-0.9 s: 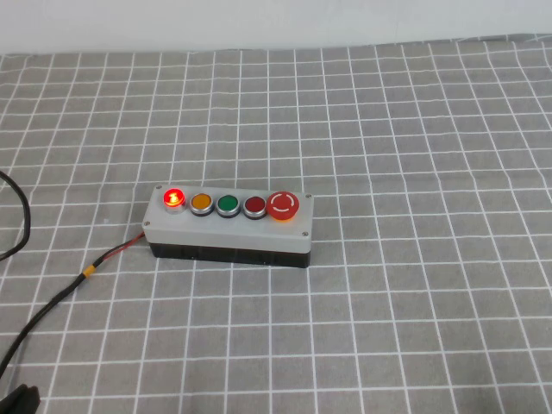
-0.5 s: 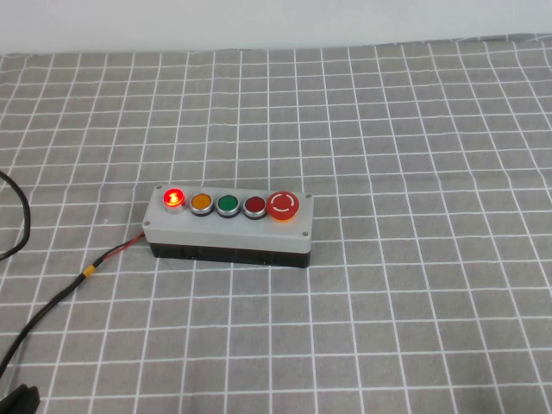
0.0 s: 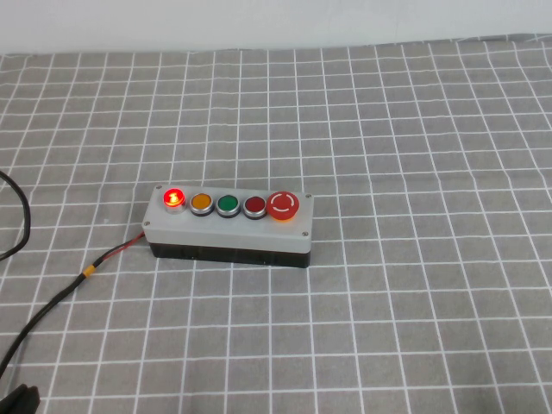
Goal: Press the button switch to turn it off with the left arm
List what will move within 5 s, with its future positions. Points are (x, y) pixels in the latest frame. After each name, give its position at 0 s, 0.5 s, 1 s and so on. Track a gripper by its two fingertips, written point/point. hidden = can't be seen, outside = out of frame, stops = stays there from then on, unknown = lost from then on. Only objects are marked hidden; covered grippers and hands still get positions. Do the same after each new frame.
black robot gripper: (24, 386)/(35, 388) (28, 368)/(39, 373) (17, 347)/(29, 354) (44, 300)/(50, 309) (96, 254)/(97, 263) (126, 231)/(129, 236) (157, 209)/(161, 209) (175, 195)/(180, 193) (175, 196)/(180, 194) (177, 195)/(182, 193) (173, 111)/(172, 119)

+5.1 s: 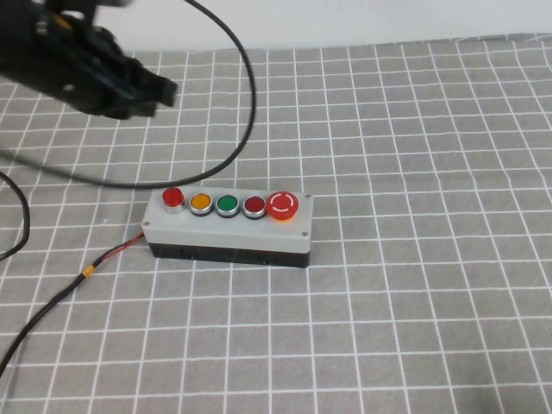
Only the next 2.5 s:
black robot gripper: (172, 91)/(170, 101) (114, 172)/(117, 179) (56, 253)/(64, 257) (13, 300)/(23, 303) (2, 298)/(9, 302) outside

